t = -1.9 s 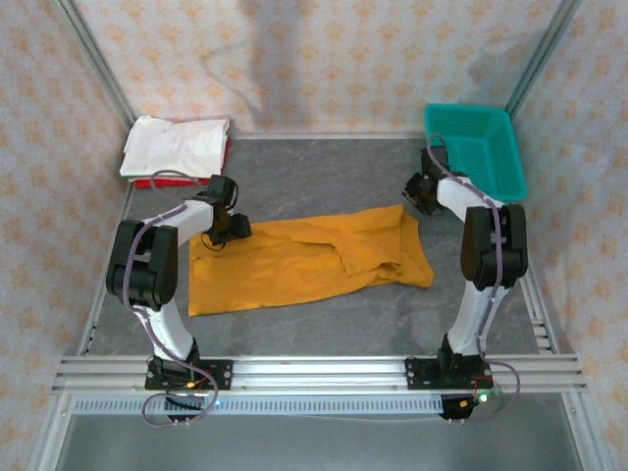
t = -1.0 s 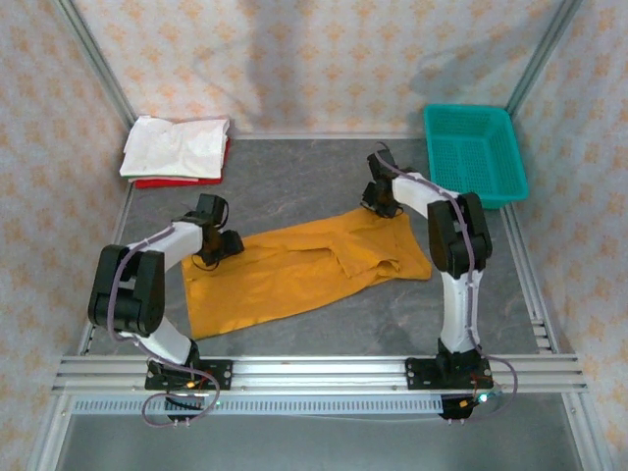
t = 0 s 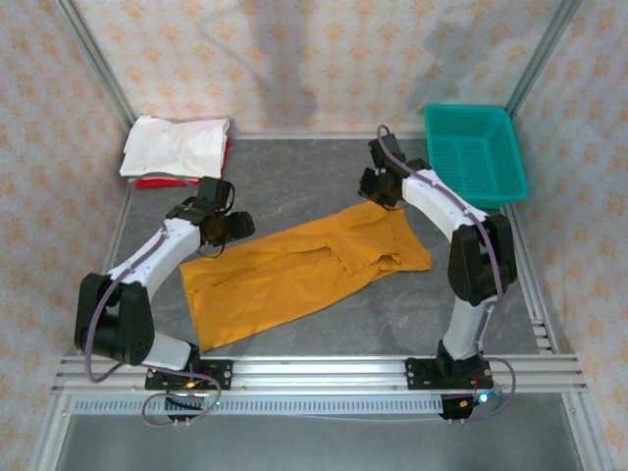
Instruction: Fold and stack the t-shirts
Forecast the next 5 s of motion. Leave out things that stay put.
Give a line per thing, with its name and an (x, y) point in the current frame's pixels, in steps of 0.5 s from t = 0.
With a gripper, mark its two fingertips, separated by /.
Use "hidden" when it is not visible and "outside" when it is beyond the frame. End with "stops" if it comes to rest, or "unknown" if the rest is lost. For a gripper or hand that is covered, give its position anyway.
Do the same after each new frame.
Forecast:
orange t-shirt: (298, 271) (295, 269) (294, 228) (294, 228) (294, 228) (308, 226) (315, 226) (315, 226) (322, 235) stops
robot's left gripper: (230, 234)/(248, 228) (231, 228)/(249, 223) (230, 227)/(252, 224) (239, 228)/(250, 226) (245, 246)/(246, 246) (264, 261)/(265, 261) (277, 264)/(279, 264) (270, 263)/(276, 262) (260, 300)/(273, 297) (269, 309)/(282, 307) (272, 309)/(272, 309)
robot's right gripper: (365, 192)/(371, 195) (360, 209)/(366, 212) (325, 156)/(333, 162) (327, 175)/(331, 176) (326, 245)/(326, 245) (335, 225)/(335, 225) (350, 222)/(352, 223) (327, 255)/(331, 256) (348, 285)/(352, 286) (348, 284)/(352, 286) (353, 279)/(366, 283)

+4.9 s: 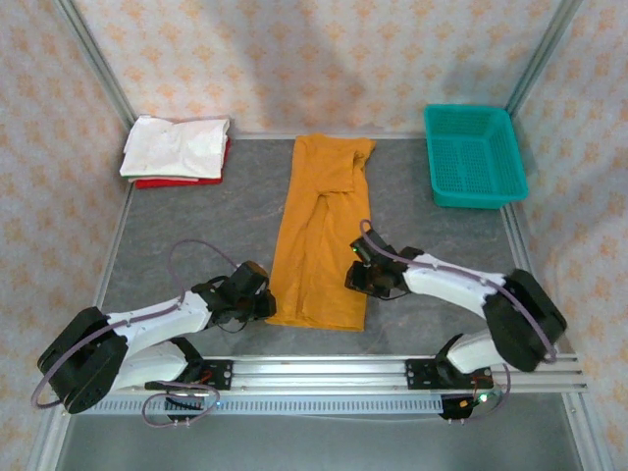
orange t-shirt: (323, 235) (323, 235) (323, 235) (324, 235) (323, 227) (322, 218) (321, 212) (321, 210) stops
robot's left gripper: (270, 310)/(274, 309) (274, 309)/(274, 309) (275, 309)/(275, 309) (276, 309)/(276, 309) (286, 331)/(286, 331) (278, 279)/(278, 279) (277, 229)/(277, 229) (262, 194)/(278, 190) (297, 236)/(308, 235) (299, 242)/(309, 240) (272, 233)/(290, 228)
robot's right gripper: (351, 283)/(362, 286) (365, 312)/(379, 320) (356, 315)/(368, 322) (360, 324)/(364, 326) (363, 328)/(363, 328) (364, 273)/(364, 273) (364, 222)/(364, 222) (359, 181)/(368, 186) (345, 240)/(348, 241) (342, 243)/(346, 245) (348, 220)/(355, 224)

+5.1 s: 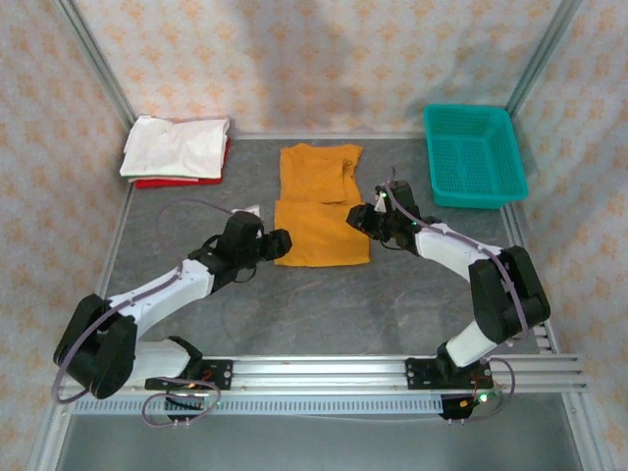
orange t-shirt: (321, 207) (321, 207) (321, 207) (321, 207) (321, 207) (321, 206) (321, 207) (321, 215) (320, 240) (319, 220) (318, 212)
robot's left gripper: (269, 243)/(287, 238) (279, 262)/(294, 257) (270, 260)/(285, 254) (274, 260)/(279, 259) (279, 258)/(281, 257) (282, 257)/(283, 257) (282, 257)/(282, 257) (275, 261)/(275, 261) (269, 288)/(269, 288) (273, 205)/(273, 205) (274, 194)/(274, 194)
robot's right gripper: (349, 218)/(356, 222) (356, 221)/(365, 226) (359, 219)/(369, 224) (361, 230)/(373, 237) (355, 263)/(368, 269) (355, 252)/(368, 258) (356, 248)/(368, 254) (363, 260)/(363, 260) (366, 280)/(366, 280) (368, 205)/(368, 205) (362, 192)/(362, 192)

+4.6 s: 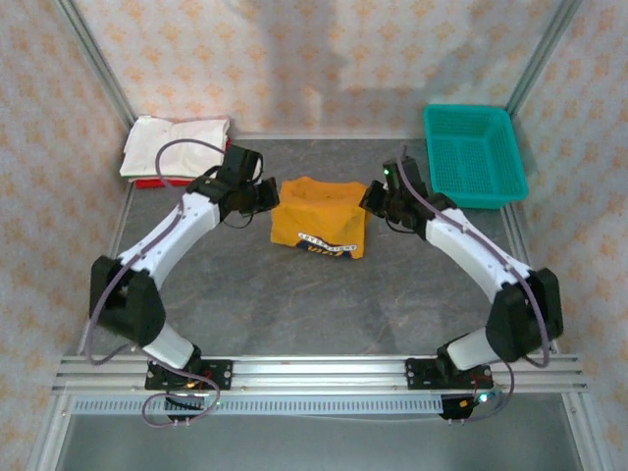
orange t-shirt: (319, 216) (317, 211) (316, 206) (315, 206) (314, 208) (313, 208) (313, 208) (313, 208) (298, 210) (275, 191) (250, 147)
robot's left gripper: (275, 199)/(275, 199) (274, 194)/(274, 194) (258, 171)/(276, 164) (282, 181)/(299, 178) (268, 203)/(289, 200) (270, 220)/(284, 217) (258, 207)/(279, 201) (273, 204)/(293, 200) (272, 208)/(275, 207) (248, 171)/(250, 171) (235, 123)/(237, 123)
robot's right gripper: (367, 199)/(367, 199) (361, 192)/(361, 192) (353, 162)/(363, 169) (333, 190)/(338, 193) (337, 208)/(342, 211) (332, 210)/(339, 214) (345, 200)/(356, 206) (347, 196)/(359, 202) (357, 191)/(369, 199) (345, 186)/(358, 194) (341, 183)/(354, 193)

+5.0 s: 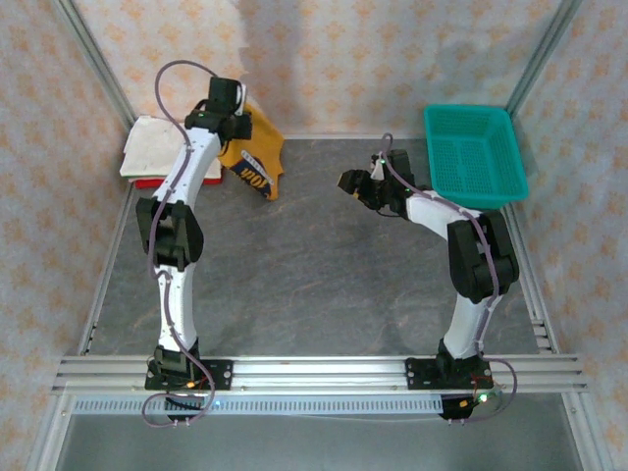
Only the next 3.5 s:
orange t-shirt: (251, 149) (231, 122) (191, 113) (183, 130) (178, 132) stops
robot's left gripper: (236, 124)/(239, 125) (217, 99)/(219, 99) (168, 90)/(170, 90) (147, 120)/(159, 117) (91, 81)/(130, 72) (149, 158)/(187, 146) (160, 226)/(196, 213) (179, 227)/(213, 220)
robot's right gripper: (340, 183)/(353, 193) (341, 188)/(360, 201) (346, 192)/(368, 206) (347, 184)/(370, 198) (349, 180)/(374, 192) (409, 174)/(444, 185) (436, 214)/(472, 227) (437, 221)/(470, 234)

